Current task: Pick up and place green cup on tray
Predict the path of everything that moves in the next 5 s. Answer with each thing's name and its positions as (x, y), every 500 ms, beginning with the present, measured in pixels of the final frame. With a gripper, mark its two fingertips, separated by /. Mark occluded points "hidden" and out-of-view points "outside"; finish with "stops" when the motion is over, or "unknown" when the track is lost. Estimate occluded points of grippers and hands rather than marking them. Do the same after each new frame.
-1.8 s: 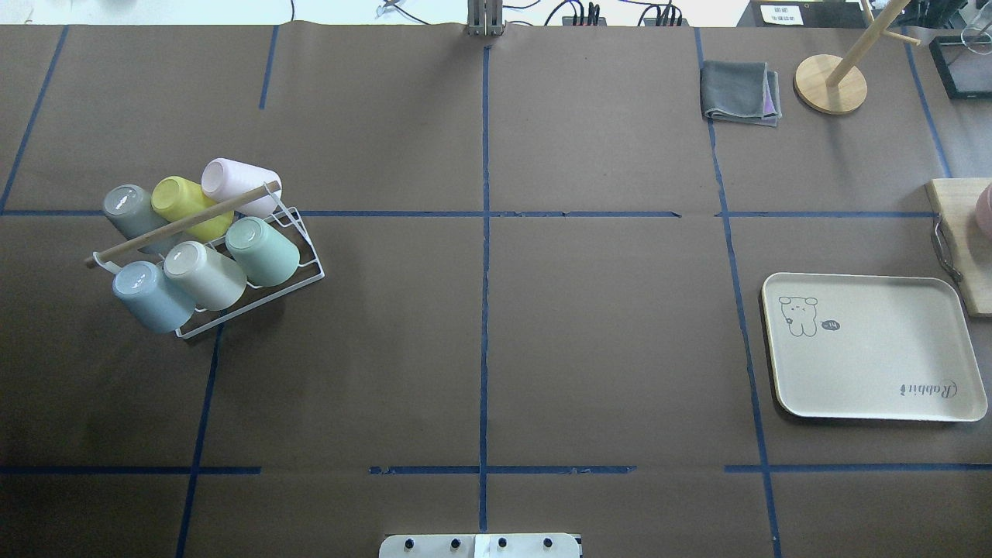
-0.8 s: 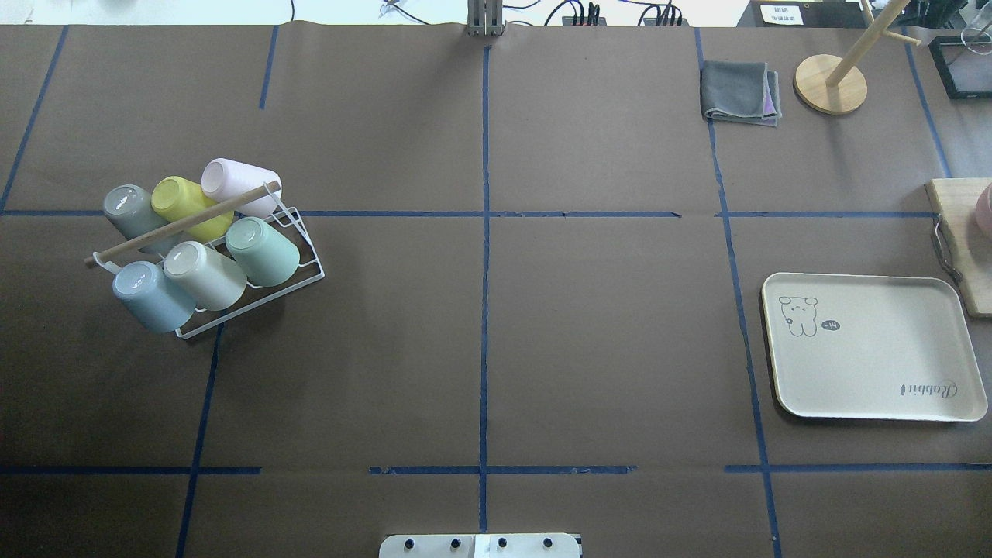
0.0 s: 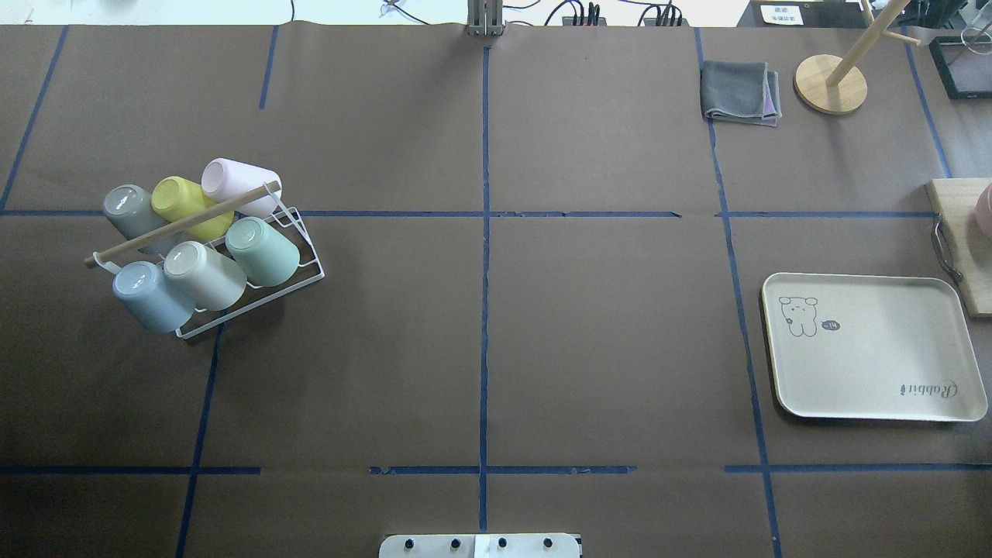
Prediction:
cream rabbit tray: (873, 347) (873, 347) (873, 347) (873, 347) (872, 347) (868, 343) (845, 336) (752, 320) (625, 307) (516, 312) (488, 327)
robot's right gripper: outside outside (968, 326)/outside (954, 343)/outside (953, 352)/(990, 355) (963, 355)/(974, 356) (947, 335)/(950, 335) (866, 312)/(868, 312) (722, 311)/(724, 312) (615, 320)/(617, 320) (590, 332)/(592, 333)

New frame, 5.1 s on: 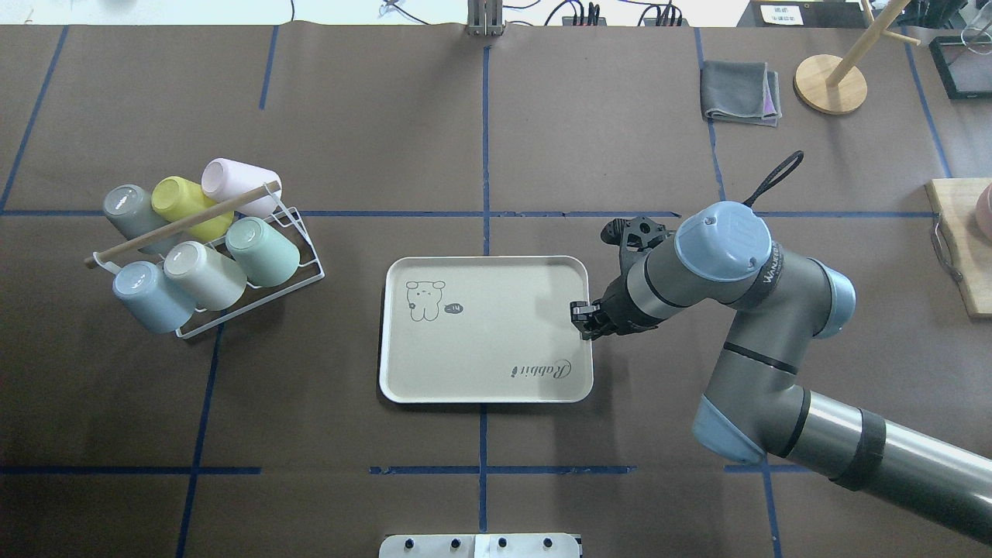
robot's left gripper: outside outside outside outside (46, 180)/(84, 217) (208, 210)/(246, 259) (293, 243)/(318, 307) (313, 247)/(308, 310) (343, 247)/(314, 299) (326, 244)/(286, 288) (303, 238)/(259, 280)
robot's right gripper: (589, 333)/(591, 333) (583, 334)/(586, 334) (580, 324)/(615, 327) (653, 287)/(705, 297) (705, 283)/(757, 287) (722, 282)/(774, 286) (747, 289)/(799, 292) (770, 297)/(822, 300) (788, 295)/(840, 298) (796, 293)/(848, 296) (797, 293)/(848, 296)

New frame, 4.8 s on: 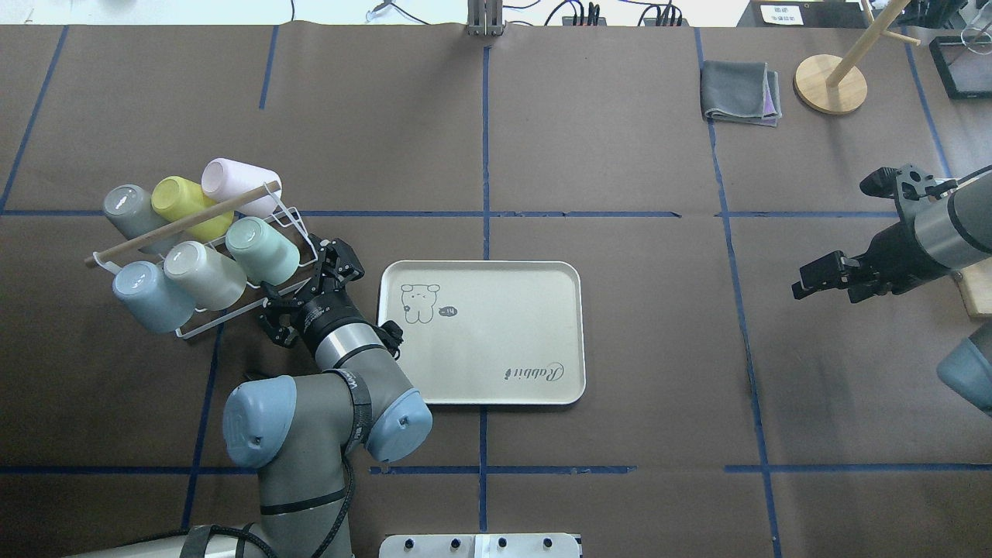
mint green cup: (262, 251) (262, 251) (262, 251) (261, 251) (260, 251) (259, 250) (255, 242) (232, 227) (210, 205) (256, 201) (319, 203)
robot's left gripper: (312, 240)/(269, 283) (297, 239)/(251, 280) (291, 233)/(245, 274) (287, 231)/(242, 272) (287, 233)/(241, 273) (287, 235)/(243, 273) (283, 232)/(246, 265) (263, 213)/(229, 247) (246, 193)/(214, 231) (263, 176)/(252, 224) (308, 179)/(344, 222)

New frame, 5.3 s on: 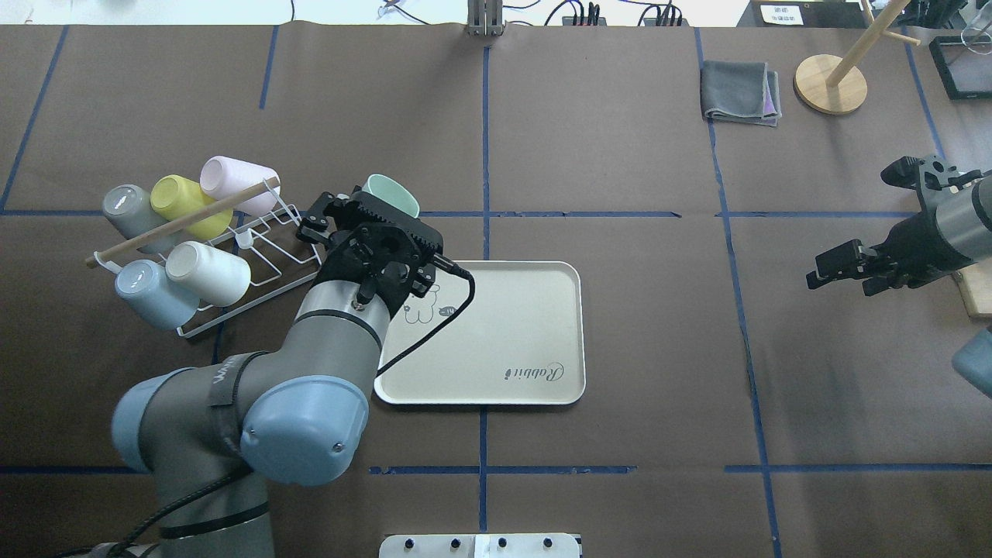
mint green cup: (383, 209) (454, 242) (478, 261) (482, 275) (483, 280) (484, 288) (484, 300) stops
robot's left gripper: (362, 196)/(412, 224) (438, 234)/(482, 249) (460, 256)/(502, 269) (460, 269)/(501, 282) (463, 275)/(502, 287) (465, 280)/(507, 293) (459, 295)/(506, 309) (459, 301)/(507, 316) (456, 302)/(509, 318) (458, 290)/(517, 308) (457, 238)/(527, 266)

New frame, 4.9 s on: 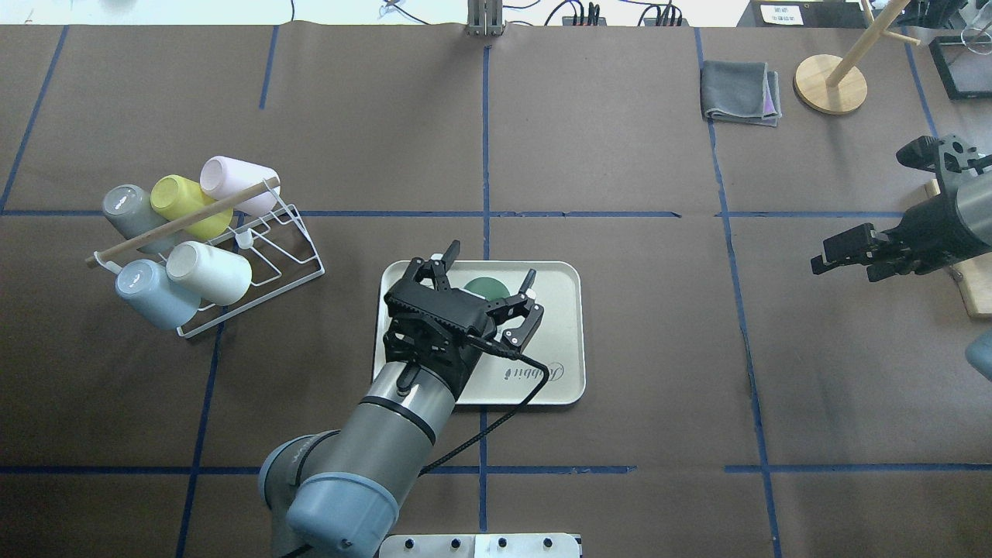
robot's left gripper: (460, 249)/(527, 275) (383, 153)/(457, 180) (301, 75)/(372, 104) (168, 71)/(236, 95) outside/(50, 117) outside outside outside outside outside outside
robot's right gripper: (814, 268)/(867, 275) (831, 250)/(884, 259) (870, 227)/(924, 239) (898, 214)/(952, 227) (941, 208)/outside outside outside outside outside outside outside

